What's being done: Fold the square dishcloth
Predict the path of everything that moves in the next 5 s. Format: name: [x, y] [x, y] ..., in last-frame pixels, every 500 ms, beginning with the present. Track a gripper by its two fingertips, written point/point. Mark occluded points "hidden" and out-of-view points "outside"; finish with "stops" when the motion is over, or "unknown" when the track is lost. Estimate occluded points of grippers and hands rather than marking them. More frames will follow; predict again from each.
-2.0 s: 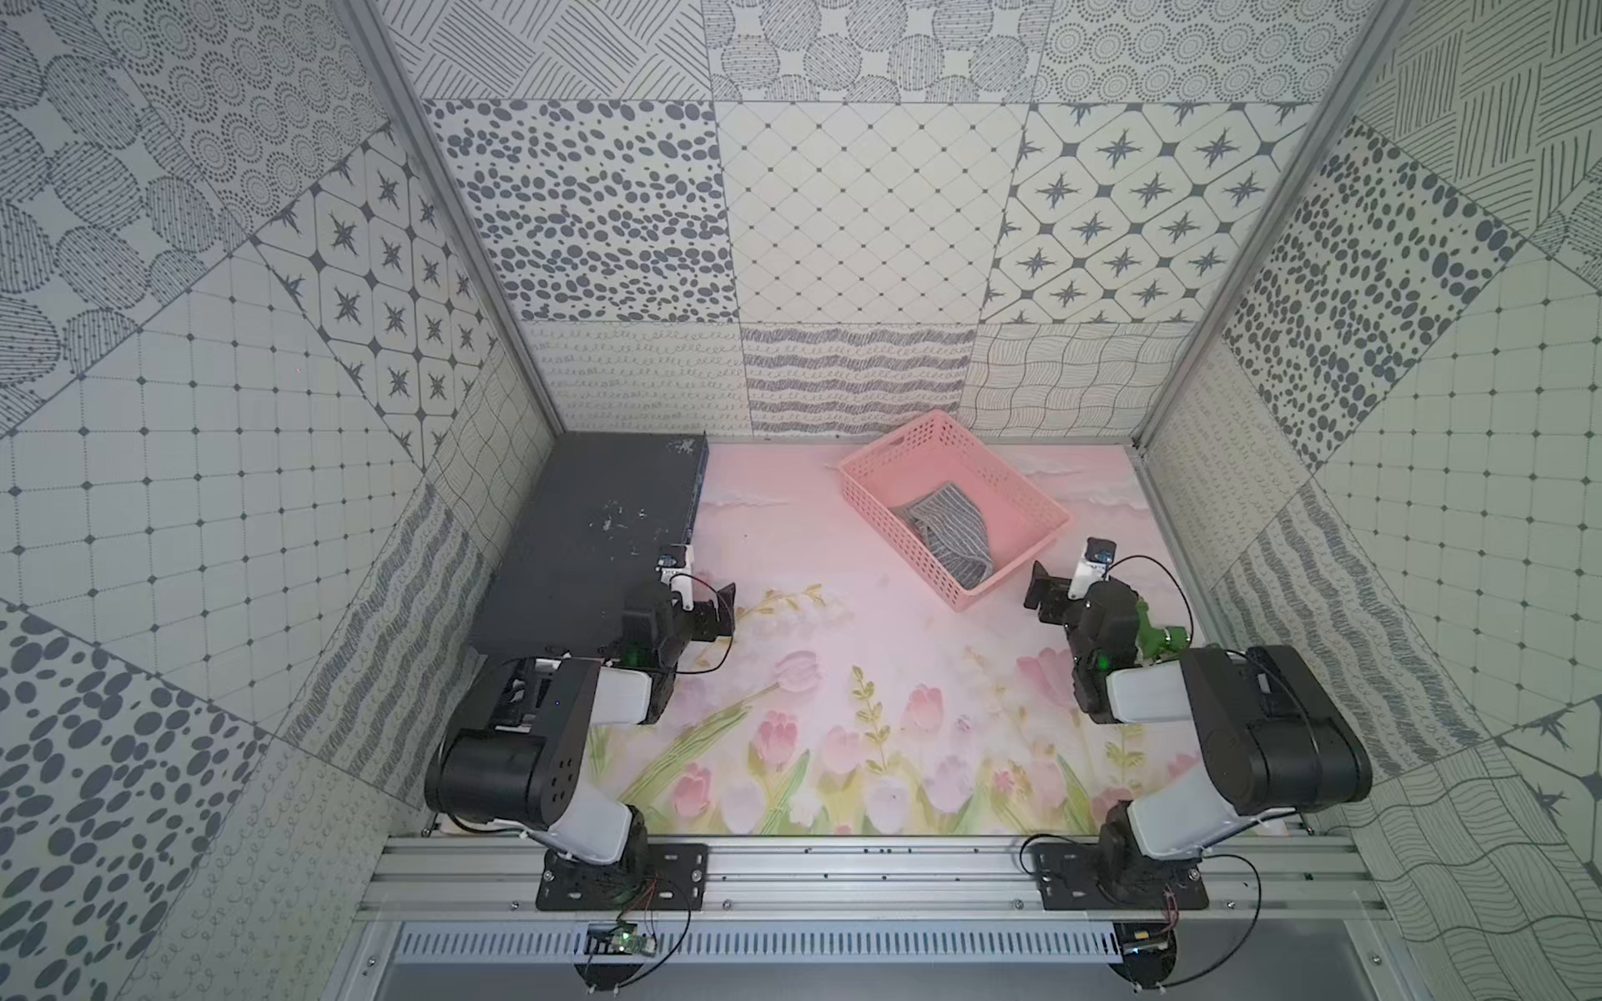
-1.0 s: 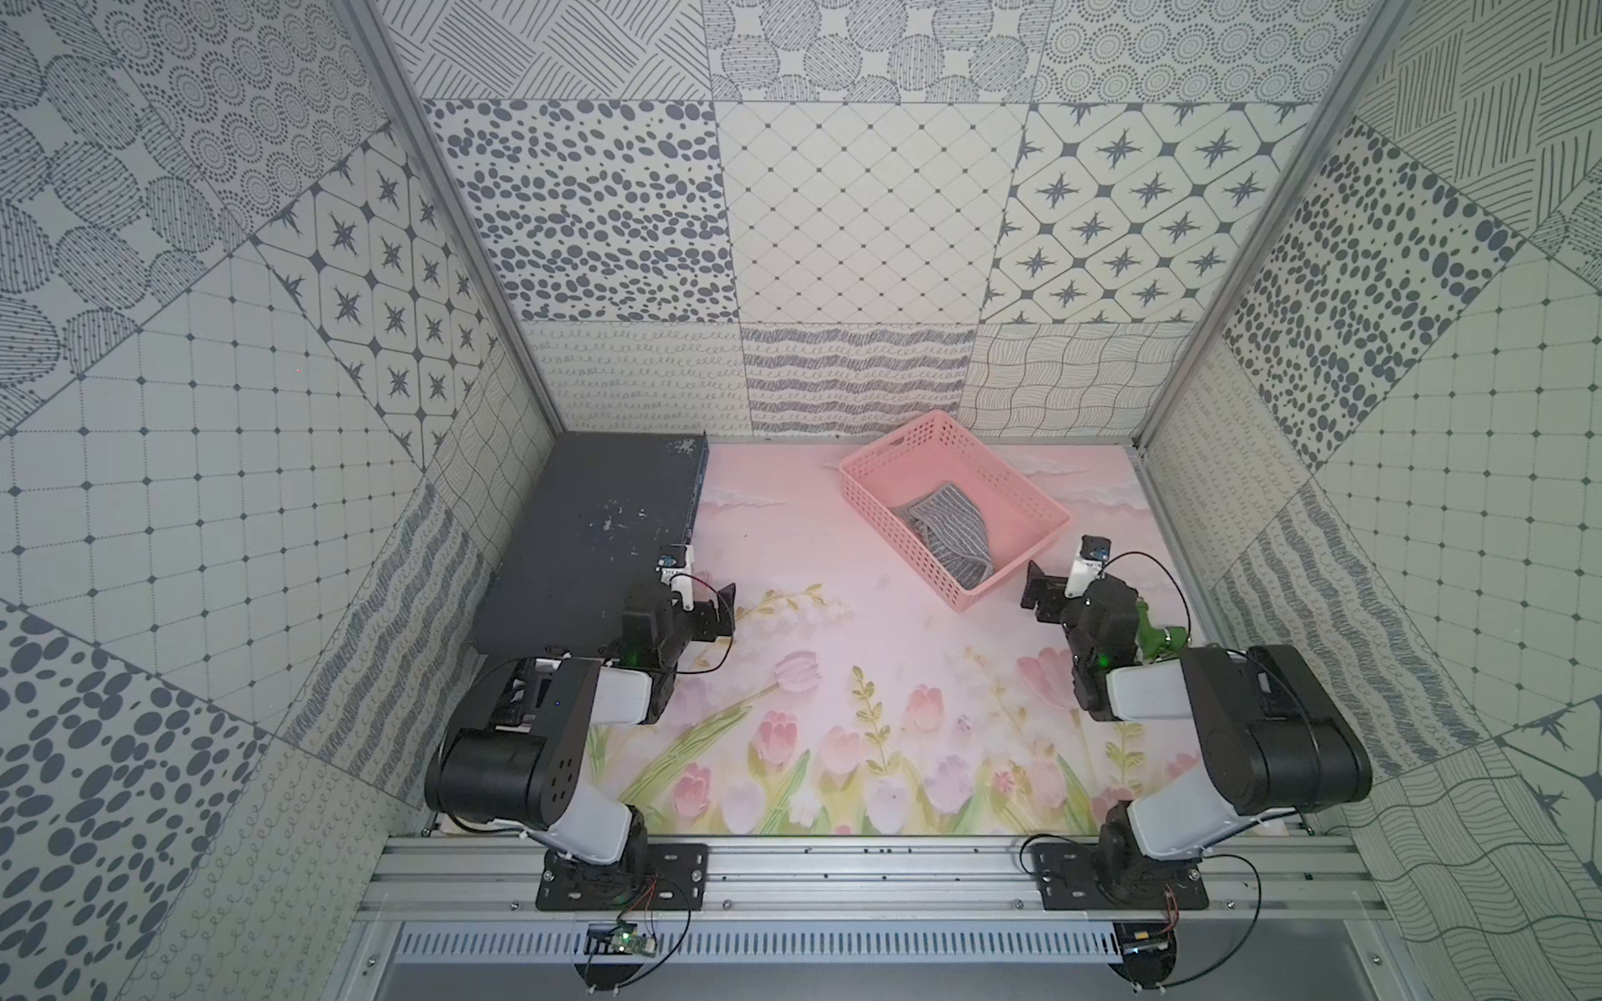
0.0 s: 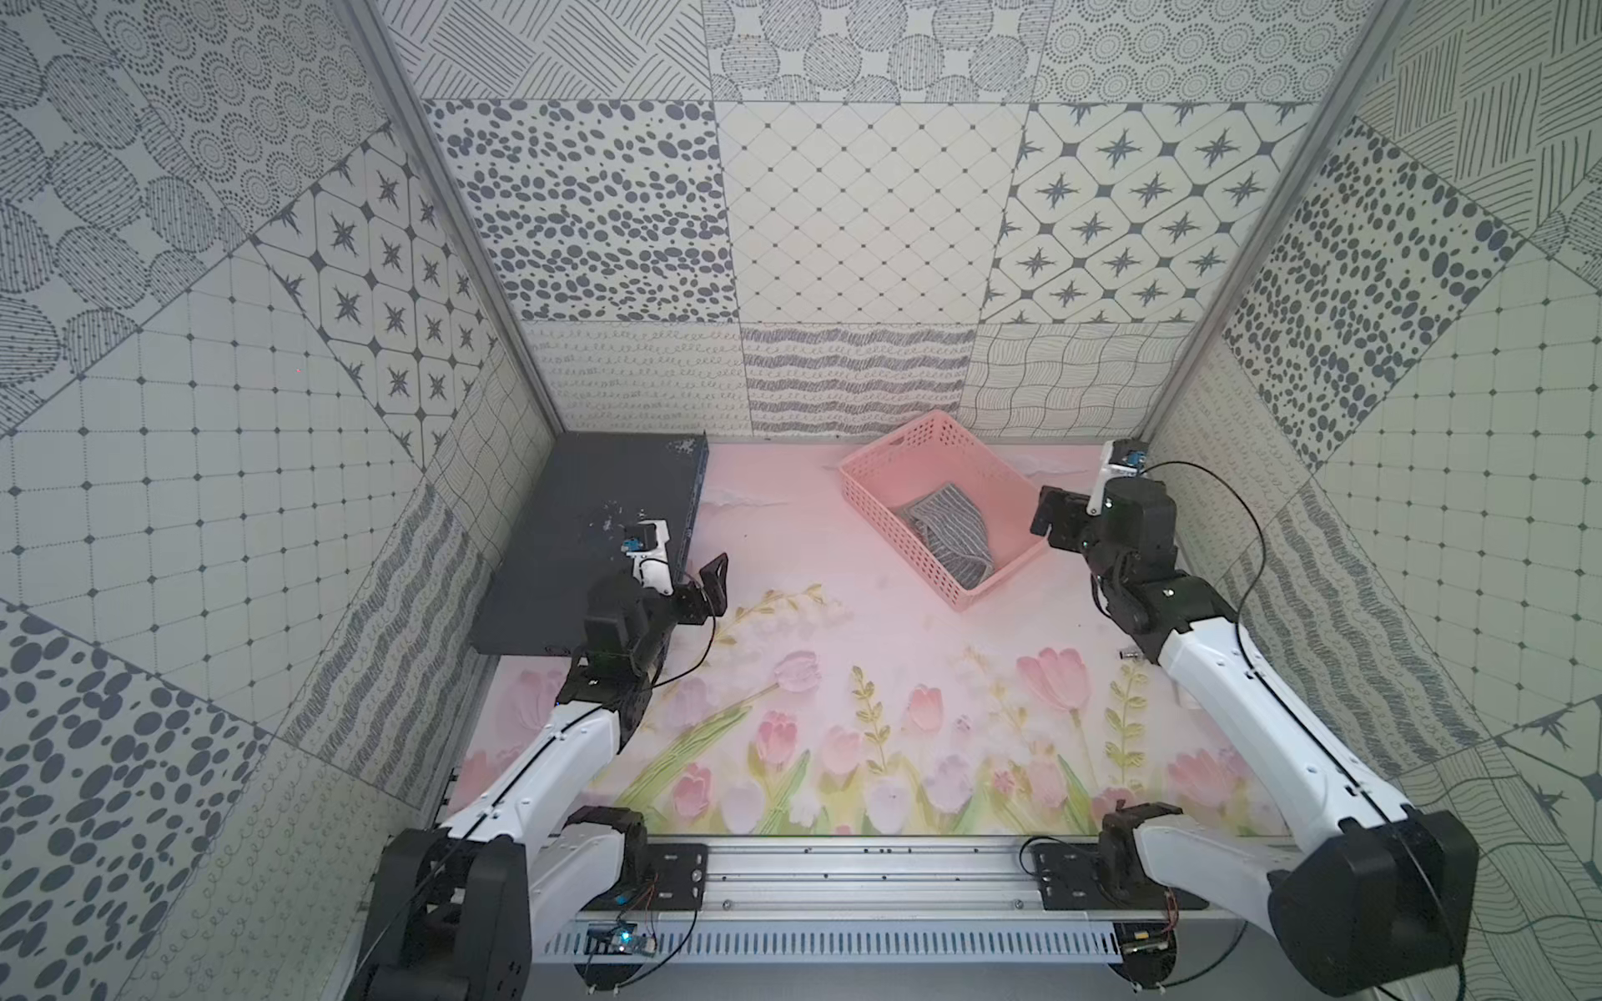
grey striped dishcloth: [946, 533] [946, 533] [946, 533] [951, 531] [963, 525] [940, 526] [827, 553] [835, 580] [841, 587] stops
robot's left gripper: [671, 556]/[727, 561] [680, 561]/[731, 559] [682, 575]/[731, 567] [681, 581]/[730, 571] [683, 569]/[732, 558] [692, 568]/[736, 552] [680, 560]/[724, 539] [703, 586]/[744, 563] [776, 636]/[804, 624] [773, 596]/[799, 584] [769, 579]/[791, 568]
robot's right gripper: [1043, 490]/[1108, 503] [975, 523]/[1027, 522] [963, 562]/[999, 558] [980, 562]/[980, 562] [1017, 495]/[1018, 495] [952, 464]/[953, 464] [817, 498]/[818, 498] [897, 561]/[898, 561] [917, 591]/[918, 592] [920, 600]/[922, 600] [911, 605]/[913, 605]

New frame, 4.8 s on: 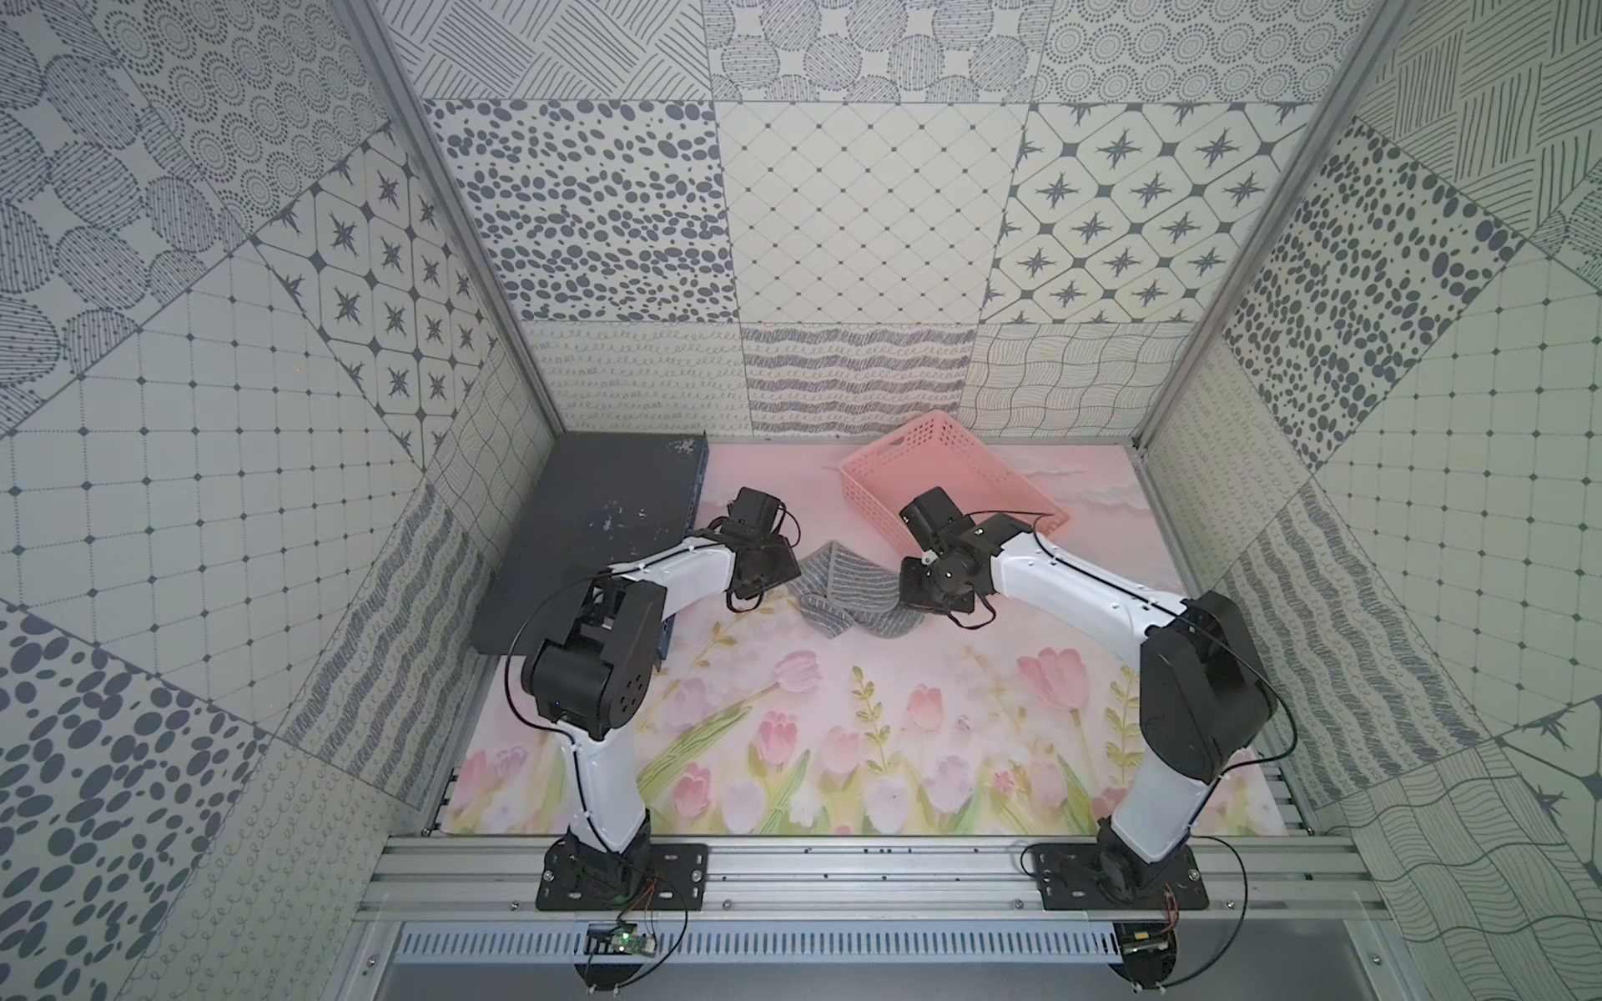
grey striped dishcloth: [851, 591] [852, 591] [854, 591] [843, 601] [843, 607] [844, 608] [844, 608] [845, 602] [849, 594] [854, 601] [860, 653]
robot's left gripper: [767, 580]/[792, 568] [790, 568]/[790, 568] [772, 562]/[772, 562] [752, 572]/[752, 572] [754, 585]/[754, 585] [757, 587]/[757, 587] [759, 586]/[759, 586] [756, 568]/[756, 568] [760, 531]/[760, 531] [758, 543]/[758, 543] [751, 594]/[751, 594]
robot's right gripper: [914, 602]/[916, 602] [913, 614]/[915, 615] [937, 605]/[942, 607] [935, 586]/[958, 590] [821, 597]/[841, 593] [803, 602]/[836, 596] [819, 602]/[842, 598] [856, 587]/[856, 587] [903, 537]/[904, 537] [938, 572]/[939, 571] [939, 625]/[940, 625]

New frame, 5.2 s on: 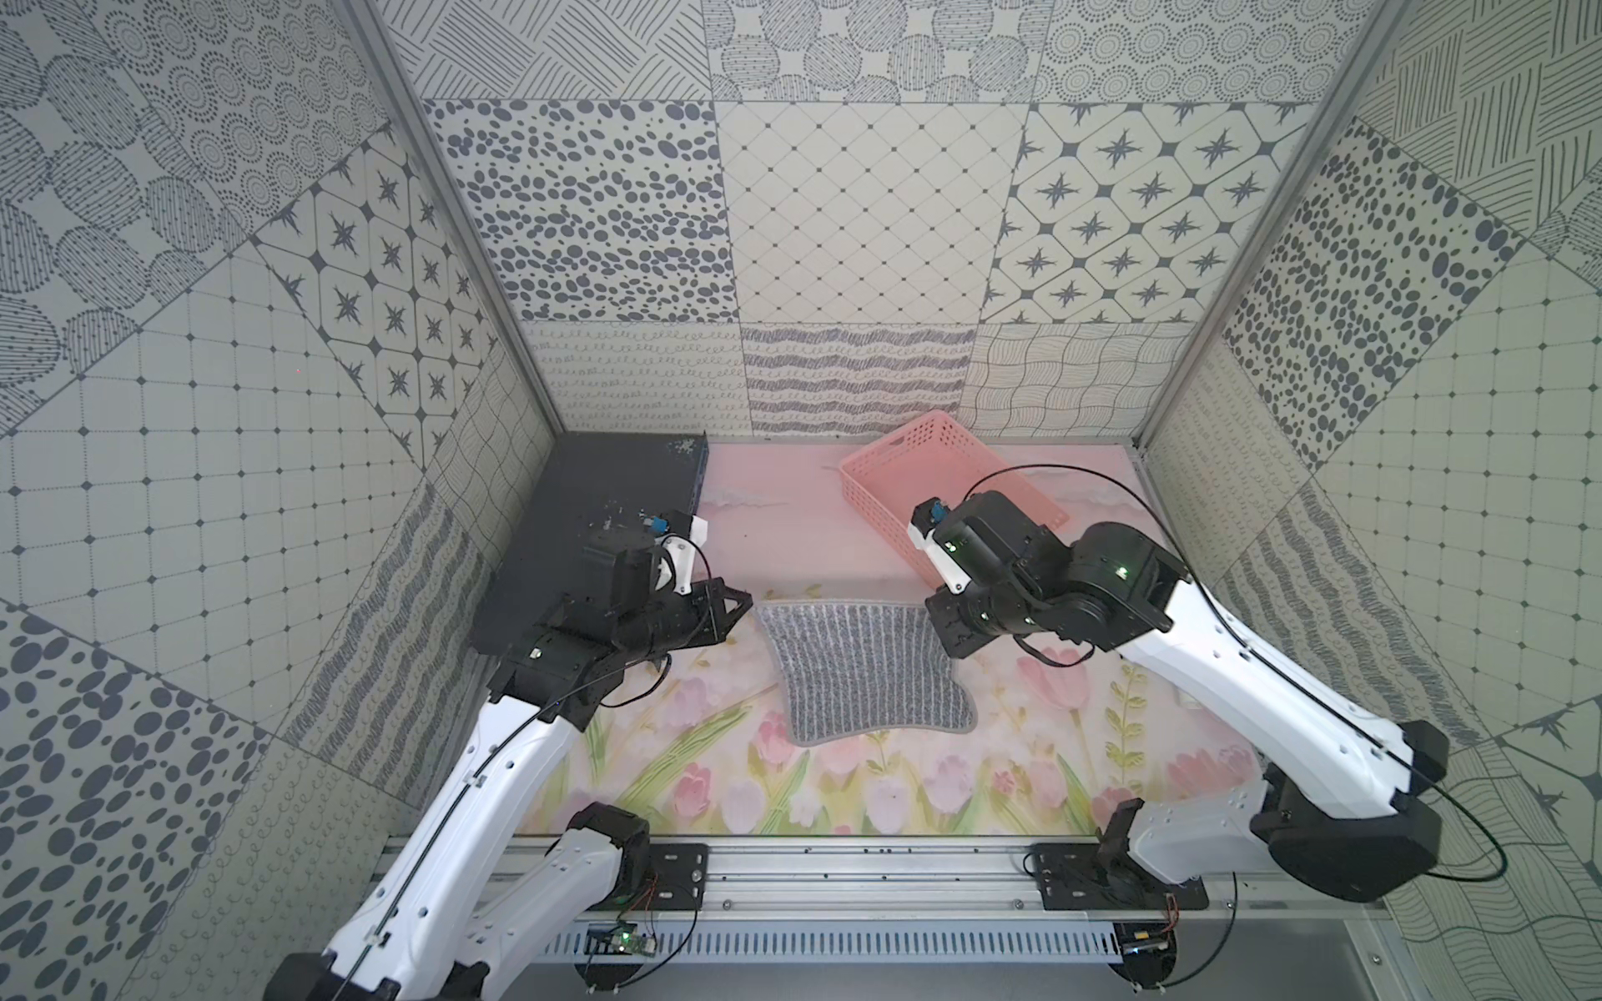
grey striped dishcloth: [864, 668] [864, 626] [847, 596] [838, 595] [838, 595] [835, 593] [833, 601] [842, 640] [848, 656] stops
robot's left gripper: [755, 606]/[755, 606] [770, 572]/[770, 572] [758, 534]/[758, 534] [744, 534]/[744, 534] [728, 541]/[753, 528] [703, 559]/[747, 533] [701, 568]/[745, 540] [715, 574]/[754, 549] [736, 588]/[767, 567] [746, 584]/[773, 569] [742, 595]/[770, 582]
robot's right gripper: [937, 612]/[937, 612] [901, 549]/[902, 549] [895, 524]/[896, 524] [856, 526]/[880, 517] [860, 563]/[887, 553] [882, 606]/[905, 601] [876, 639]/[897, 636] [881, 697]/[903, 696] [879, 687]/[909, 686] [889, 567]/[918, 569] [890, 571]/[916, 571]

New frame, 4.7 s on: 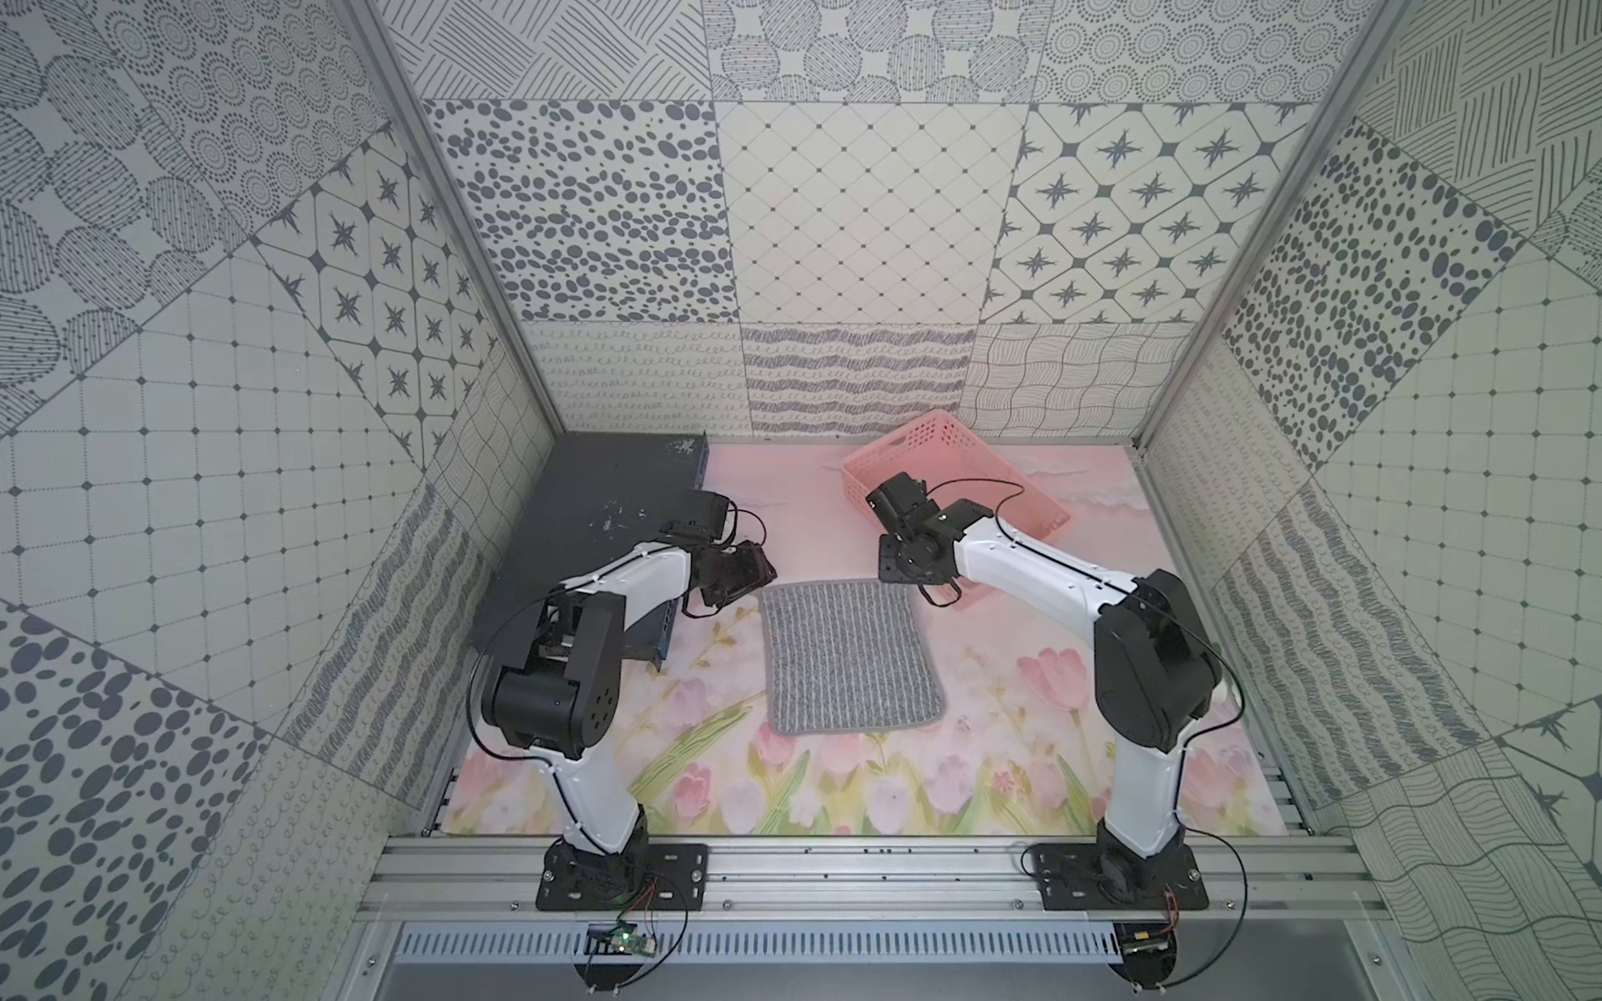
robot's left gripper: [748, 588]/[773, 574] [741, 598]/[769, 585] [749, 595]/[768, 588] [760, 592]/[760, 592] [764, 591]/[764, 591] [765, 584]/[765, 584] [764, 578]/[764, 578] [767, 584]/[767, 584] [766, 604]/[766, 604] [763, 621]/[763, 621] [761, 630]/[761, 630]
robot's right gripper: [890, 565]/[917, 567] [889, 573]/[915, 574] [891, 574]/[917, 576] [903, 575]/[928, 577] [901, 586]/[922, 588] [911, 576]/[914, 576] [916, 563]/[919, 562] [924, 572]/[928, 572] [926, 589]/[930, 588] [929, 595]/[934, 595] [937, 603]/[942, 601]

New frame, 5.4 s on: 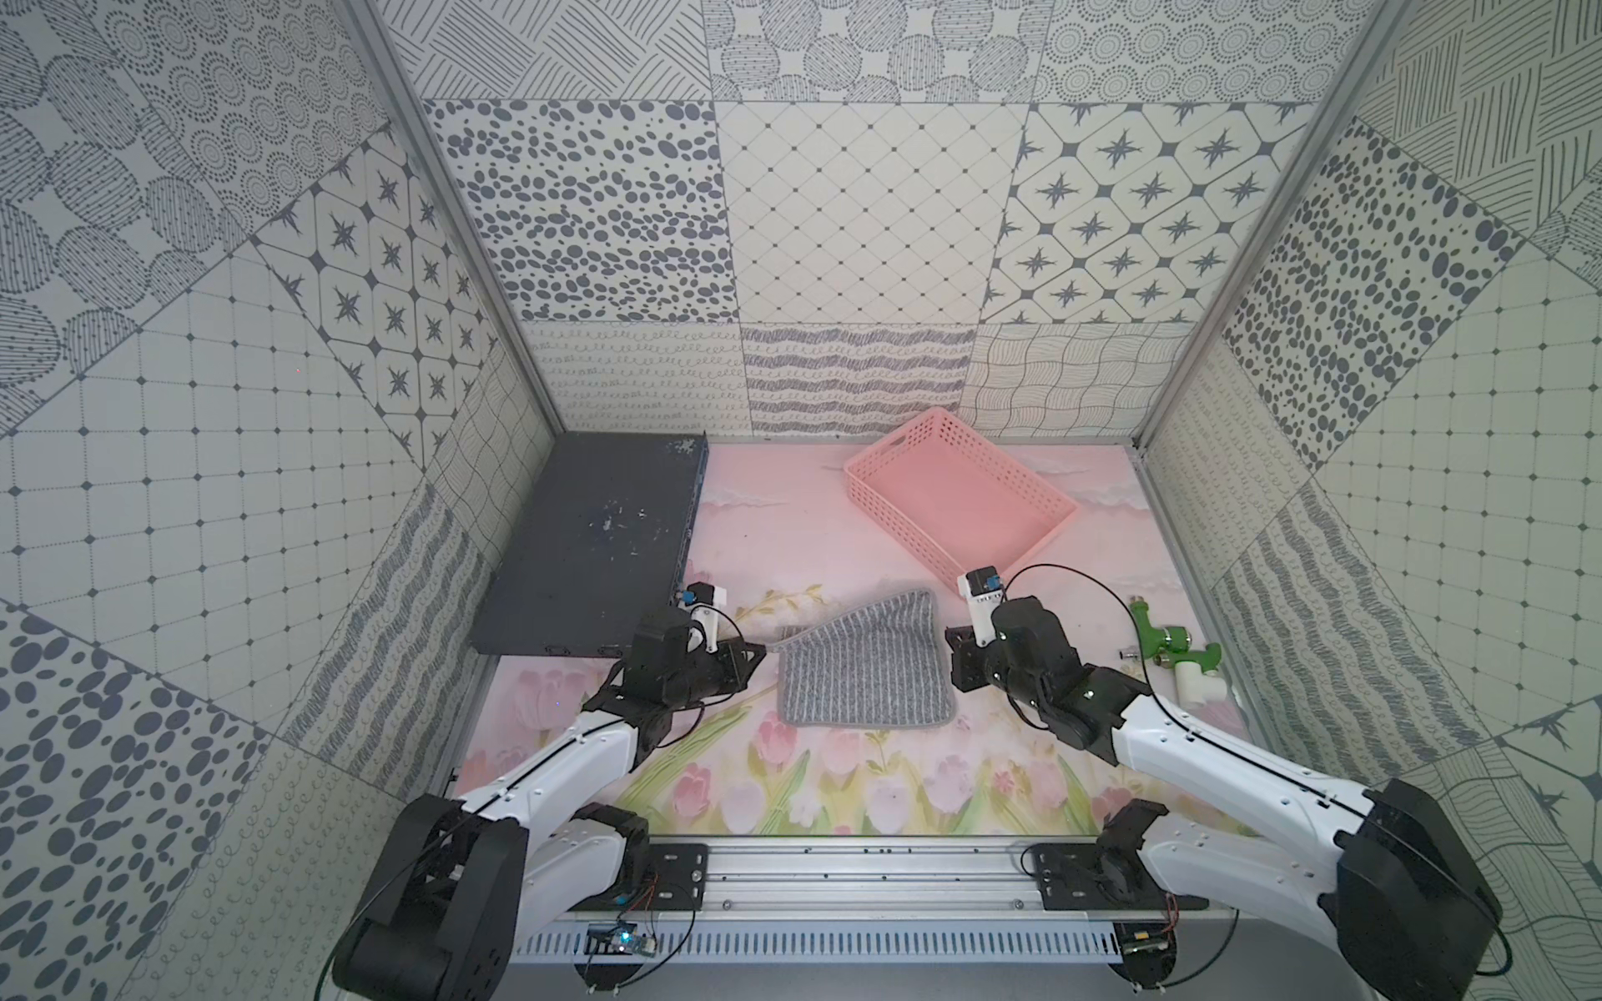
robot's left gripper: [763, 650]/[763, 650] [764, 669]/[764, 669] [764, 673]/[764, 673] [764, 673]/[764, 673] [762, 672]/[765, 672] [750, 672]/[770, 668] [748, 679]/[769, 668] [760, 695]/[779, 686] [755, 673]/[784, 663] [752, 686]/[781, 678] [774, 682]/[775, 682]
robot's right gripper: [945, 635]/[946, 635] [928, 631]/[943, 629] [897, 584]/[929, 586] [868, 587]/[900, 587] [897, 643]/[929, 641] [913, 668]/[945, 667] [945, 699]/[979, 714] [925, 697]/[951, 720] [918, 686]/[942, 710] [907, 687]/[932, 711] [903, 683]/[924, 704]

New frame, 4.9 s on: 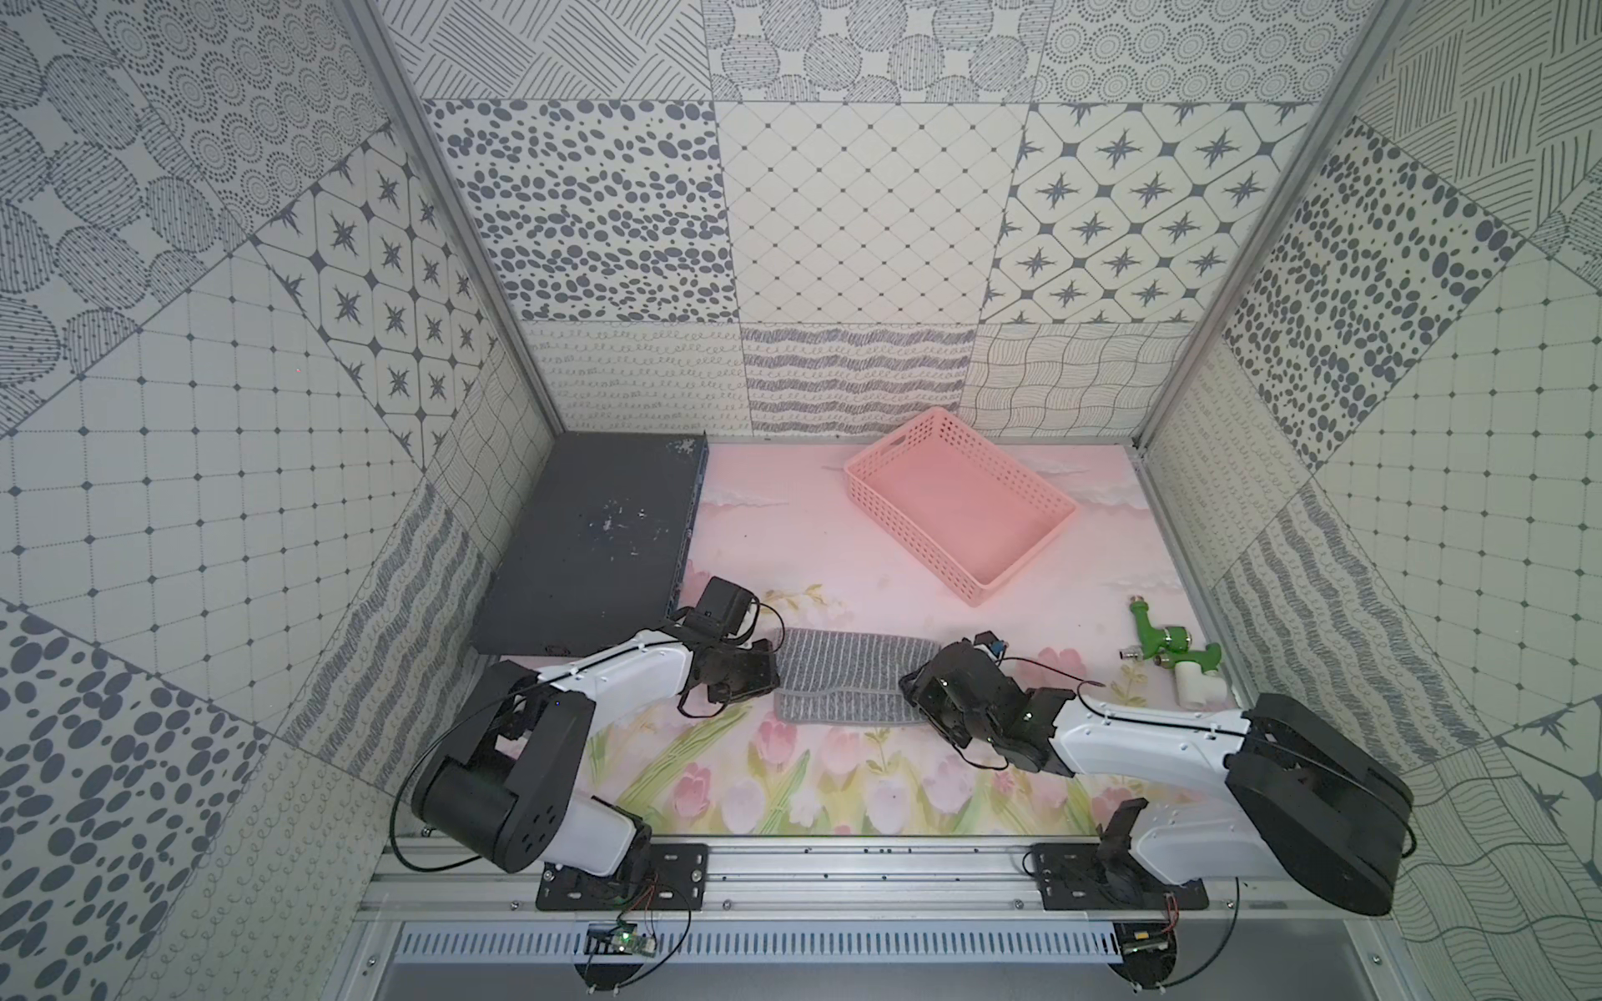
robot's left gripper: [771, 682]/[777, 680] [776, 679]/[776, 679] [776, 682]/[777, 681] [784, 679]/[785, 679] [793, 702]/[794, 702] [796, 712]/[797, 711] [797, 708]/[797, 708] [788, 708]/[795, 706] [781, 698]/[803, 691] [778, 683]/[794, 678] [815, 693]/[824, 691]
robot's right gripper: [901, 682]/[922, 704] [911, 680]/[928, 696] [914, 682]/[918, 686] [920, 664]/[925, 667] [938, 682]/[944, 686] [937, 696]/[943, 700] [940, 716]/[945, 720] [941, 715]/[963, 727] [954, 688]/[971, 696] [946, 685]/[954, 688] [949, 712]/[955, 714]

